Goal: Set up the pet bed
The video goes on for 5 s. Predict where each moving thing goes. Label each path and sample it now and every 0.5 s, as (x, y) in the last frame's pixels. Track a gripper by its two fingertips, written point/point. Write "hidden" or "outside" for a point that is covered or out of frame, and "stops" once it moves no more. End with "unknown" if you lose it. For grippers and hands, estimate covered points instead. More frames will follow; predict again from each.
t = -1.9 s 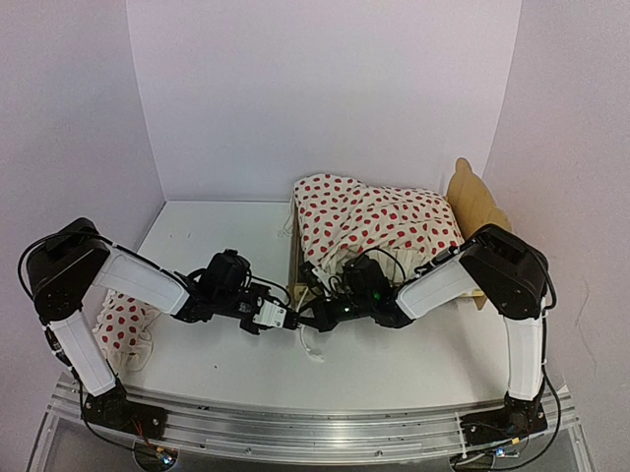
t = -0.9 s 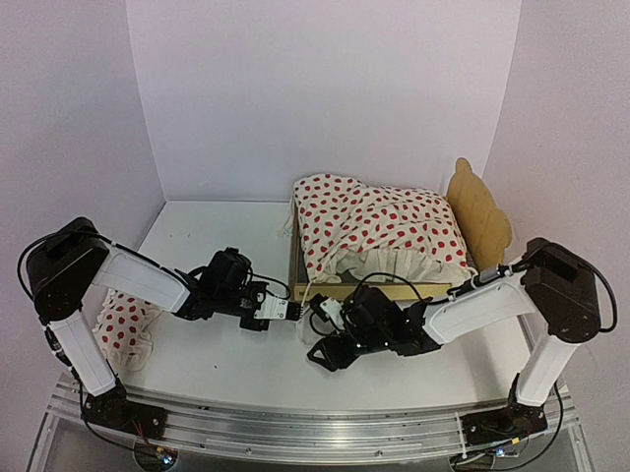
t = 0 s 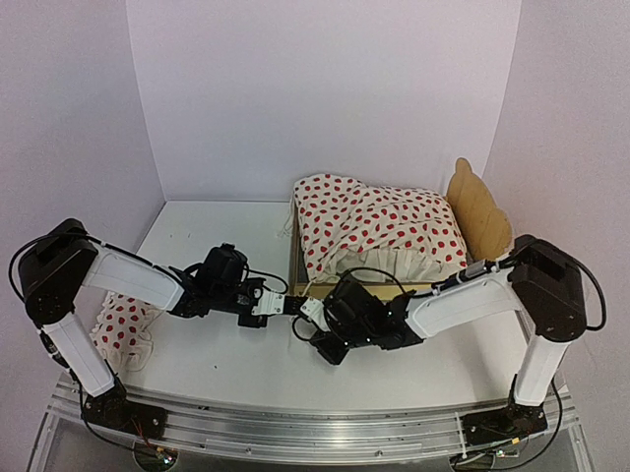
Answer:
robot's left gripper: (285, 308)/(285, 309) (252, 327)/(252, 328) (242, 333)/(242, 334) (246, 325)/(242, 341) (242, 322)/(239, 347) (261, 289)/(263, 318) (288, 233)/(294, 262) (328, 250)/(334, 272) (330, 249)/(337, 267) (325, 263)/(325, 264) (313, 261)/(313, 262)
robot's right gripper: (312, 341)/(312, 341) (323, 235)/(323, 235) (321, 237)/(321, 237) (281, 330)/(282, 329) (290, 378)/(309, 353) (362, 264)/(393, 257) (418, 225)/(450, 224) (426, 263)/(445, 262) (382, 279)/(405, 279) (392, 265)/(392, 265) (395, 263)/(395, 263)

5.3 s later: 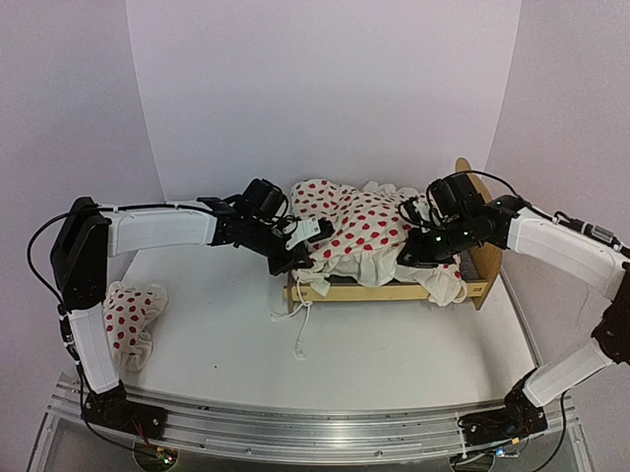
robot's left gripper: (309, 260)/(311, 267) (318, 280)/(310, 315) (328, 286)/(322, 307) (326, 283)/(326, 284) (303, 256)/(303, 257) (284, 249)/(284, 249) (283, 257)/(283, 257) stops
robot's right gripper: (399, 262)/(399, 262) (391, 273)/(391, 273) (390, 272)/(390, 272) (390, 272)/(390, 272) (406, 263)/(406, 263) (418, 262)/(418, 262) (415, 275)/(428, 278) (366, 272)/(396, 267) (329, 277)/(357, 274) (346, 269)/(346, 269) (344, 262)/(344, 262)

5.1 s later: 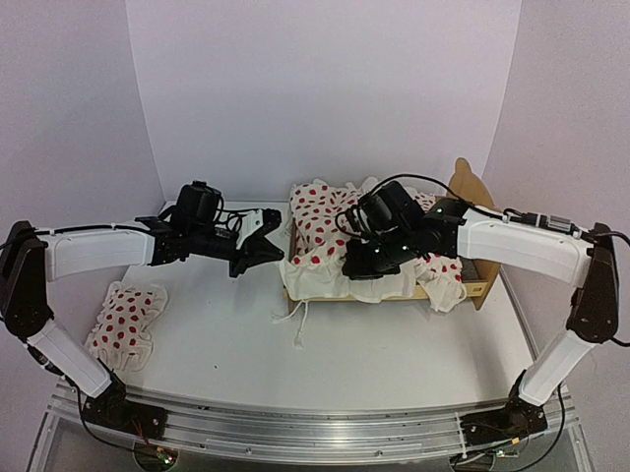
wooden pet bed frame: (399, 246) (399, 246) (399, 246) (395, 246) (355, 248) (303, 251) stops
large strawberry-print cushion with ties: (370, 243) (369, 247) (369, 247) (366, 246) (330, 245) (284, 245) (277, 246) (275, 246) (274, 245) (271, 242) (268, 240)
robot's left gripper: (281, 255)/(281, 256) (273, 272)/(272, 293) (277, 227)/(286, 248) (299, 231)/(314, 247) (300, 223)/(315, 243) (288, 246)/(299, 271) (327, 273)/(331, 302) (332, 282)/(334, 301) (339, 276)/(340, 277) (341, 238)/(341, 238) (320, 224)/(321, 225)
robot's right gripper: (345, 272)/(345, 272) (362, 291)/(386, 288) (474, 200)/(507, 204) (482, 215)/(499, 216) (445, 226)/(454, 226) (380, 240)/(400, 241) (422, 259)/(444, 260) (434, 291)/(454, 291) (432, 300)/(450, 302) (383, 286)/(397, 281) (335, 254)/(348, 251)

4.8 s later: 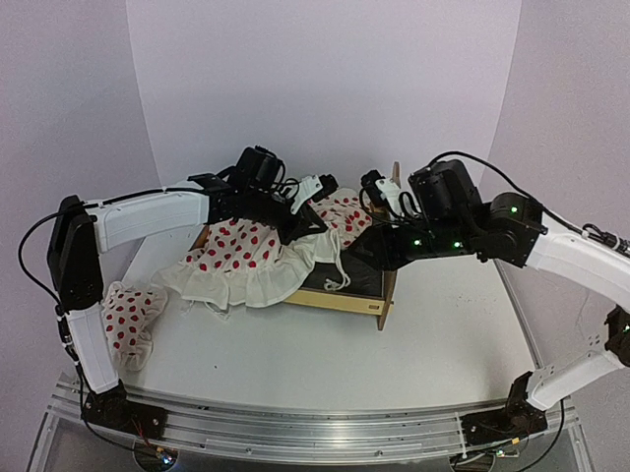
robot's left gripper: (325, 229)/(325, 230) (311, 222)/(312, 223) (309, 224)/(310, 224) (308, 221)/(308, 221) stops
robot's right gripper: (350, 250)/(363, 246) (323, 273)/(335, 267) (333, 275)/(340, 271) (342, 268)/(342, 268) (342, 225)/(342, 225) (334, 282)/(334, 282) (343, 246)/(343, 246) (346, 267)/(346, 267) (341, 280)/(341, 280) (334, 263)/(334, 263) (327, 254)/(327, 254)

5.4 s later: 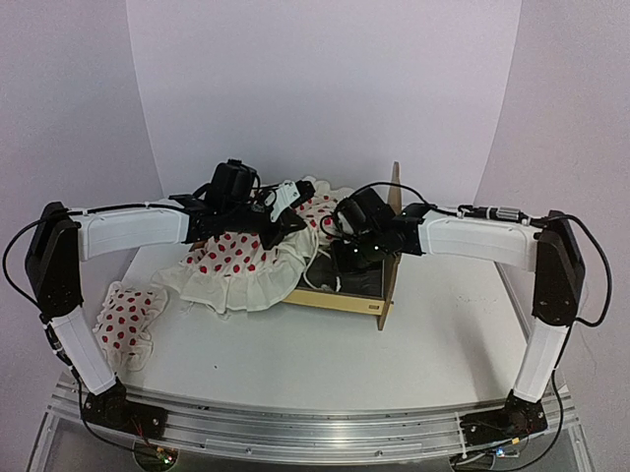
robot's left gripper: (304, 225)/(304, 225) (303, 230)/(303, 230) (303, 236)/(303, 237) stops
robot's right gripper: (336, 268)/(336, 268) (333, 290)/(333, 290) (335, 296)/(337, 296) (337, 294)/(350, 293) (333, 267)/(347, 265) (312, 272)/(320, 273) (314, 268)/(318, 269) (327, 269)/(328, 269) (343, 270)/(346, 270) (332, 277)/(337, 277) (305, 276)/(312, 278)

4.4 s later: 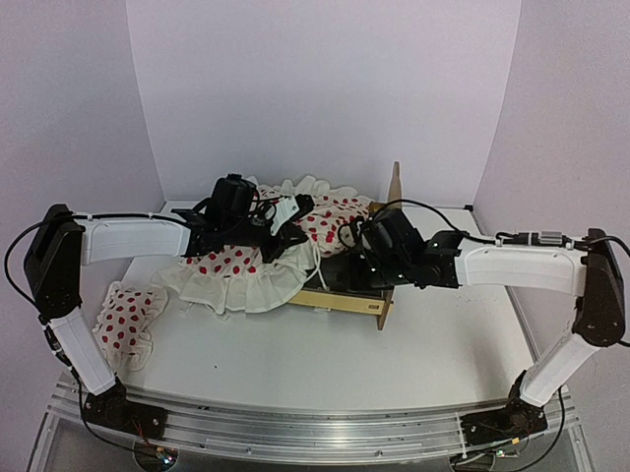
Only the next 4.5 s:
robot's left gripper: (305, 238)/(305, 238) (306, 236)/(306, 237) (306, 236)/(306, 236) (305, 237)/(306, 238) (305, 239)/(305, 240) (305, 239)/(305, 240) (304, 241)/(304, 241) (306, 247)/(306, 247) (302, 263)/(303, 264) (303, 264)/(303, 265)
robot's right gripper: (339, 278)/(343, 278) (305, 279)/(312, 281) (312, 271)/(320, 274) (313, 276)/(318, 279) (309, 275)/(314, 278) (311, 277)/(311, 277) (321, 266)/(321, 266) (325, 289)/(327, 291) (317, 334)/(331, 333) (312, 334)/(335, 327)

